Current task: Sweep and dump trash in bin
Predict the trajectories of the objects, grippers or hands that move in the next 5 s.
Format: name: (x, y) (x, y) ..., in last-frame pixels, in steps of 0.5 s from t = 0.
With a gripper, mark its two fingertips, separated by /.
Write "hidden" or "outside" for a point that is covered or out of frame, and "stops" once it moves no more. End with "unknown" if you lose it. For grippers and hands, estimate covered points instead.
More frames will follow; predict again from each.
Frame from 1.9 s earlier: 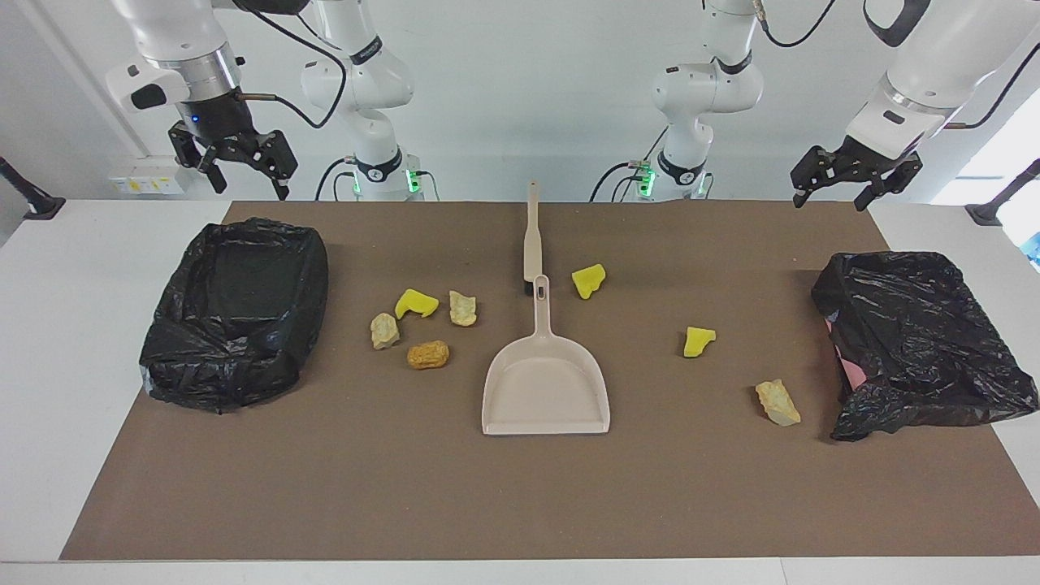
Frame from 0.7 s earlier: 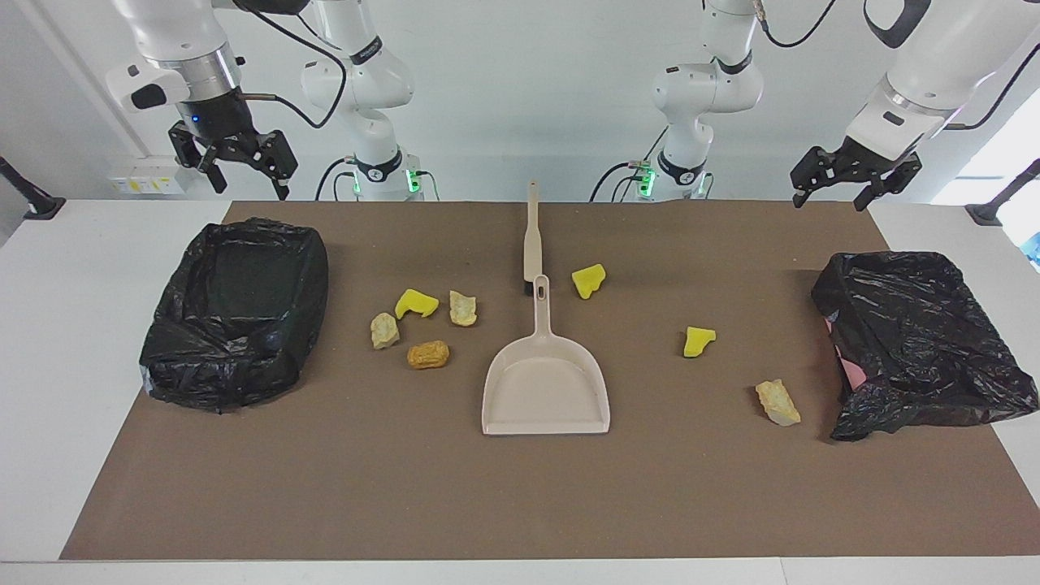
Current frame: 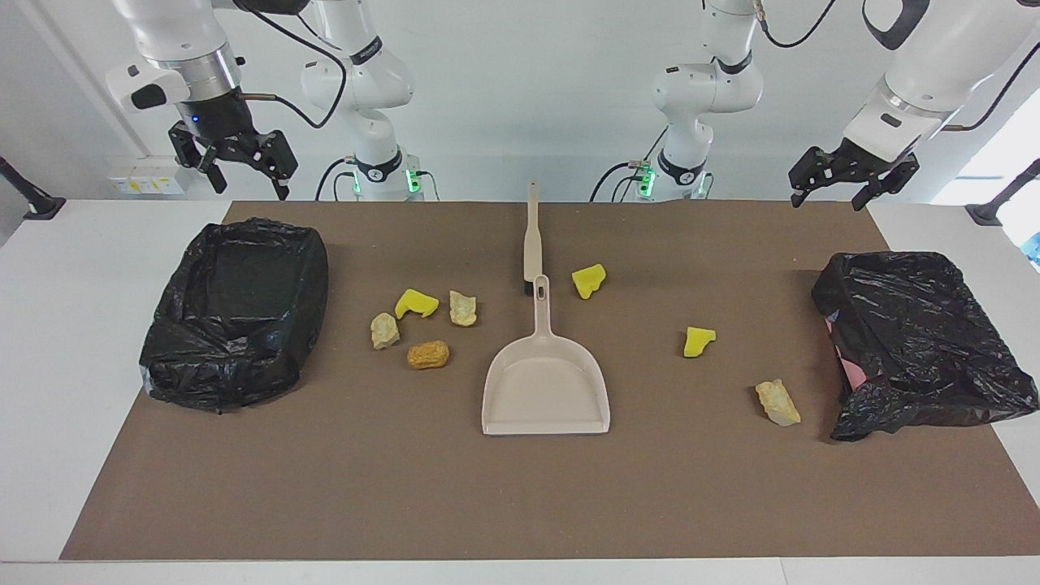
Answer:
robot's left gripper: (799, 203)/(855, 205) (797, 202)/(853, 205) (795, 200)/(851, 203) (788, 197)/(843, 200) (748, 203)/(801, 210) (678, 213)/(728, 223) (611, 208)/(657, 219) (544, 197)/(586, 207) (511, 187)/(551, 197) (511, 204)/(549, 213) (504, 211)/(539, 219)

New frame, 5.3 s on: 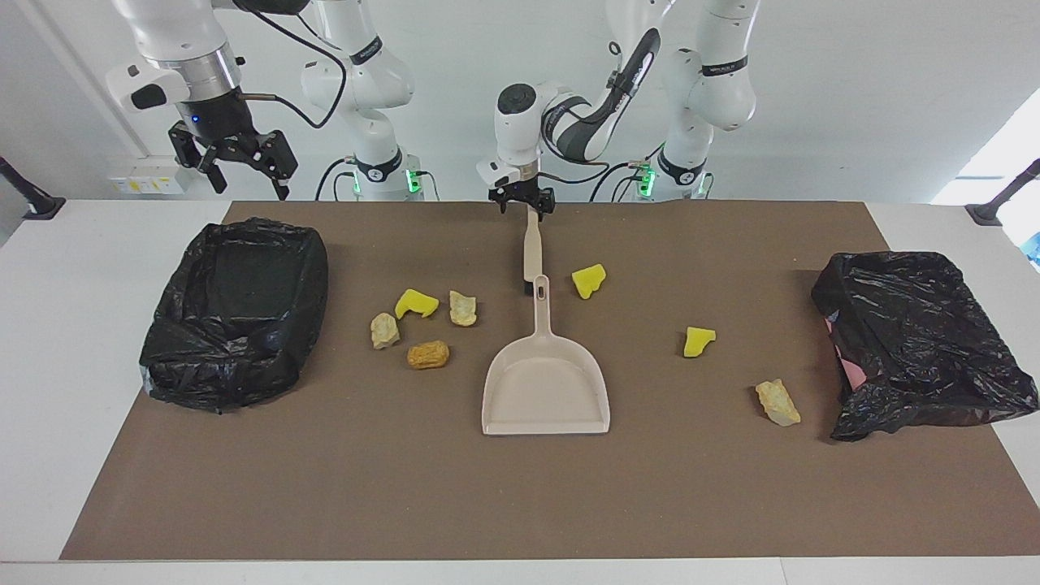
beige hand brush: (533, 242) (533, 242) (533, 242) (532, 246) (544, 247) (586, 244) (637, 259) (688, 291) (780, 351) (814, 388) (796, 385)
large crusty bread piece: (778, 401) (778, 401) (778, 401) (778, 401) (778, 401) (778, 401) (778, 401) (778, 401) (778, 401) (778, 401) (763, 386)
robot's left gripper: (504, 213)/(539, 220) (507, 211)/(543, 218) (511, 212)/(541, 218) (525, 218)/(535, 220) (540, 217)/(550, 217) (582, 205)/(593, 206) (636, 225)/(649, 225) (701, 261)/(714, 262) (762, 306)/(775, 307) (807, 356)/(821, 357) (796, 342)/(809, 348)

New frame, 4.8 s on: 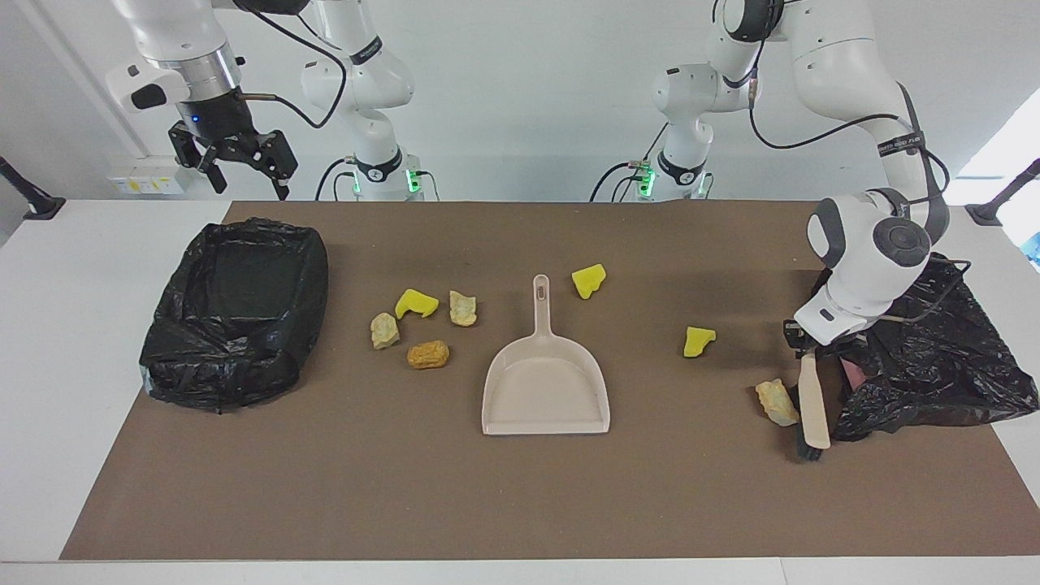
beige hand brush: (811, 398) (766, 358) (759, 353) (684, 317) (656, 307) (668, 302) (681, 287) (664, 273) (656, 268) (625, 266) (600, 264)
beige dustpan: (544, 374) (544, 374) (544, 374) (544, 374) (544, 374) (544, 380) (536, 365) (512, 296) (513, 279) (527, 286) (531, 290)
yellow sponge piece: (588, 280) (588, 280) (588, 280) (588, 280) (588, 280) (588, 280) (588, 280) (588, 280) (588, 280) (575, 277) (553, 274)
yellow sponge piece: (699, 341) (699, 341) (694, 340) (635, 303) (612, 291) (611, 291) (611, 291) (611, 291) (611, 291) (588, 292) (561, 291)
large crusty bread piece: (778, 401) (730, 355) (723, 348) (658, 311) (634, 301) (634, 301) (634, 301) (634, 301) (634, 301) (610, 301) (582, 301)
robot's left gripper: (798, 351)/(812, 355) (780, 317)/(792, 324) (731, 288)/(742, 294) (681, 271)/(692, 275) (654, 263)/(666, 266) (674, 261)/(685, 261) (659, 250)/(669, 248) (643, 241)/(653, 239) (630, 240)/(640, 238) (603, 237)/(613, 236) (554, 222)/(564, 224)
robot's right gripper: (224, 190)/(282, 196) (287, 198)/(346, 200) (435, 271)/(487, 273) (509, 304)/(554, 305) (519, 310)/(549, 309) (518, 317)/(532, 314) (436, 287)/(449, 277) (433, 266)/(438, 253) (456, 265)/(459, 253) (469, 274)/(472, 262) (468, 274)/(471, 263)

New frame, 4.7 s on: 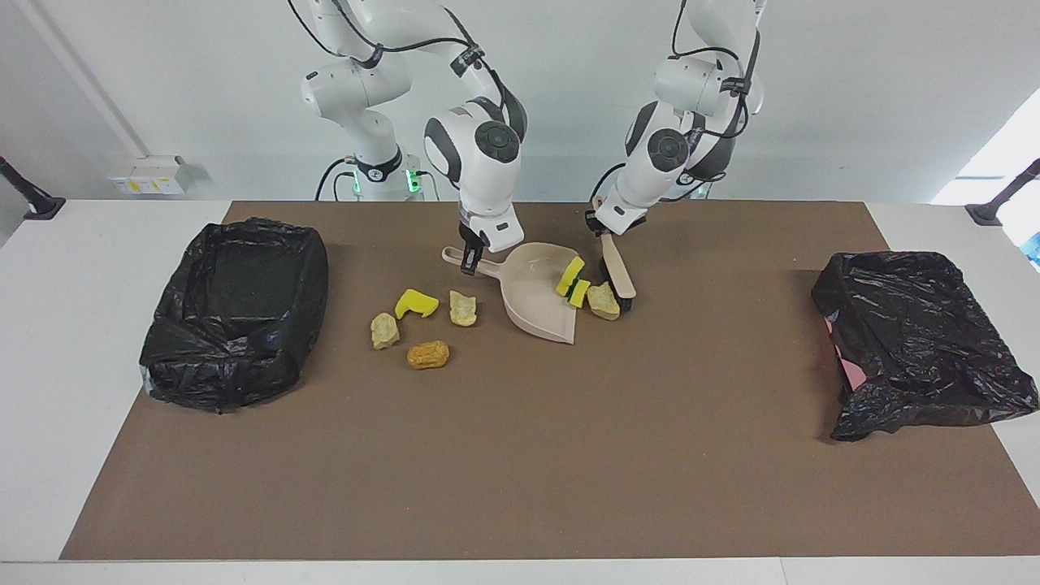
beige hand brush: (616, 265) (590, 264) (580, 266) (601, 269) (581, 256) (570, 251) (563, 247) stops
beige dustpan: (531, 289) (530, 290) (528, 293) (488, 297) (347, 281) (251, 258) (213, 248) (198, 245) (201, 244) (201, 249) (228, 222)
yellow sponge piece: (570, 276) (541, 272) (518, 272) (478, 272) (340, 248) (243, 227) (214, 222) (215, 228) (239, 238) (249, 249) (250, 254)
yellow sponge piece: (580, 292) (549, 290) (523, 290) (480, 293) (340, 275) (242, 252) (210, 244) (210, 247) (245, 257) (252, 270) (252, 274)
large crusty bread piece: (603, 301) (569, 301) (543, 304) (505, 312) (363, 296) (267, 272) (234, 267) (236, 273) (281, 286) stops
robot's left gripper: (585, 231)/(595, 231) (549, 225)/(559, 226) (583, 240)/(593, 240) (586, 239)/(596, 238) (560, 222)/(571, 221) (552, 220)/(562, 219) (544, 223)/(568, 221) (564, 248)/(603, 247) (619, 276)/(659, 274) (681, 277)/(724, 277) (738, 271)/(782, 272)
robot's right gripper: (468, 274)/(472, 263) (467, 274)/(471, 263) (466, 276)/(470, 264) (407, 273)/(416, 263) (273, 244)/(285, 233) (154, 216)/(167, 205) (105, 202)/(117, 190) (119, 210)/(126, 197) (109, 207)/(114, 193) (125, 216)/(128, 202) (117, 187)/(123, 173)

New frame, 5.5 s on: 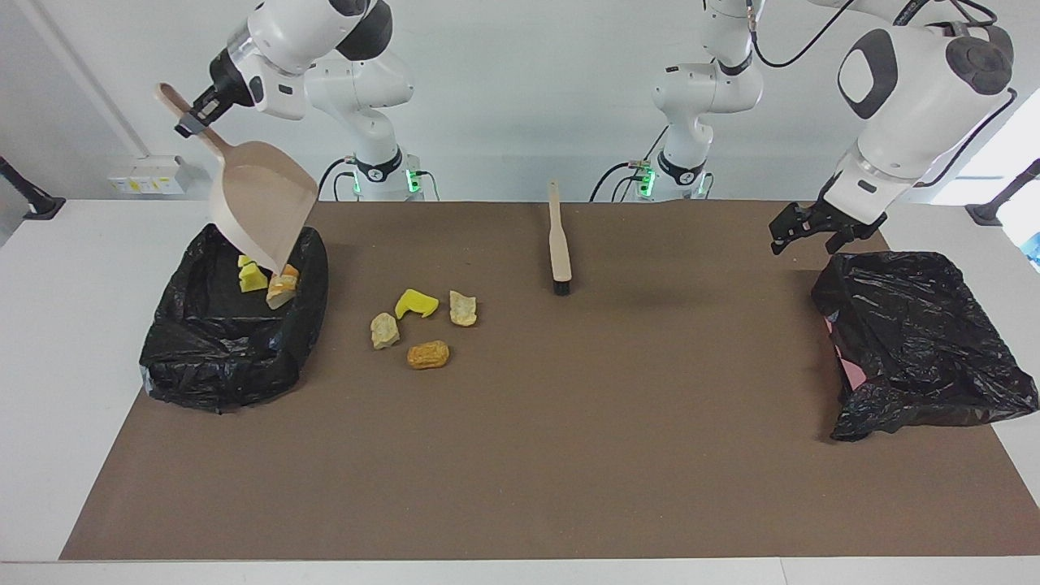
beige dustpan: (255, 195) (350, 231) (427, 284) (540, 372) (573, 397) stops
robot's left gripper: (779, 250)/(830, 249) (791, 225)/(844, 224) (791, 214)/(845, 212) (792, 209)/(846, 208) (795, 214)/(850, 213) (790, 215)/(846, 214) (759, 226)/(814, 229) (677, 261)/(729, 267) (594, 310)/(641, 313) (552, 321)/(597, 324) (544, 324)/(587, 327)
robot's right gripper: (183, 132)/(193, 123) (302, 169)/(318, 165) (447, 235)/(464, 233) (535, 299)/(551, 299) (560, 326)/(575, 325) (556, 325)/(579, 324) (535, 274)/(582, 273) (539, 207)/(580, 203) (534, 203)/(571, 199) (540, 205)/(559, 203) (542, 203)/(553, 202)

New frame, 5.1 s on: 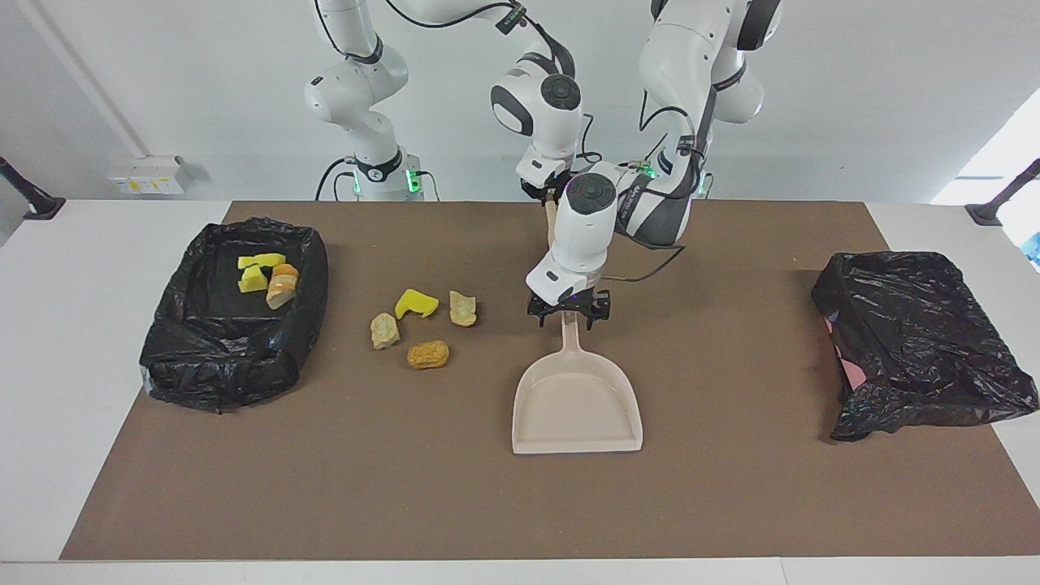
beige hand brush: (554, 242) (496, 236) (394, 260) (352, 311) (363, 307) (373, 303) (371, 286) (416, 286) (460, 285) (467, 287) (408, 304)
beige dustpan: (577, 395) (584, 403) (608, 414) (636, 402) (626, 367) (615, 332) (587, 315) (558, 309) (537, 304) stops
yellow sponge piece: (416, 302) (416, 302) (416, 302) (416, 302) (432, 295) (448, 288) (449, 288) (462, 284) (485, 281) (502, 281) (502, 281)
pale bread chunk: (463, 309) (463, 309) (463, 309) (463, 309) (464, 307) (465, 306) (465, 305) (477, 304) (503, 298) (530, 291) (530, 291)
pale bread chunk: (384, 330) (384, 330) (384, 330) (384, 330) (410, 324) (437, 319) (439, 318) (455, 319) (490, 322) (527, 325) (530, 325)
golden-brown nugget: (427, 354) (427, 354) (427, 354) (427, 354) (440, 351) (453, 348) stops
robot's left gripper: (545, 324)/(588, 327) (564, 331)/(579, 332) (619, 341)/(636, 345) (676, 332)/(691, 341) (702, 323)/(715, 335) (687, 311)/(690, 326) (642, 291)/(645, 304) (605, 278)/(610, 289) (594, 277)/(598, 288) stops
robot's right gripper: (540, 202)/(550, 201) (486, 179)/(498, 178) (370, 203)/(383, 204) (345, 260)/(358, 260) (383, 265)/(394, 264) (376, 250)/(388, 250) (371, 235)/(383, 236) (422, 245)/(433, 245) (479, 246)/(490, 244) (453, 234)/(464, 232) (374, 280)/(387, 278)

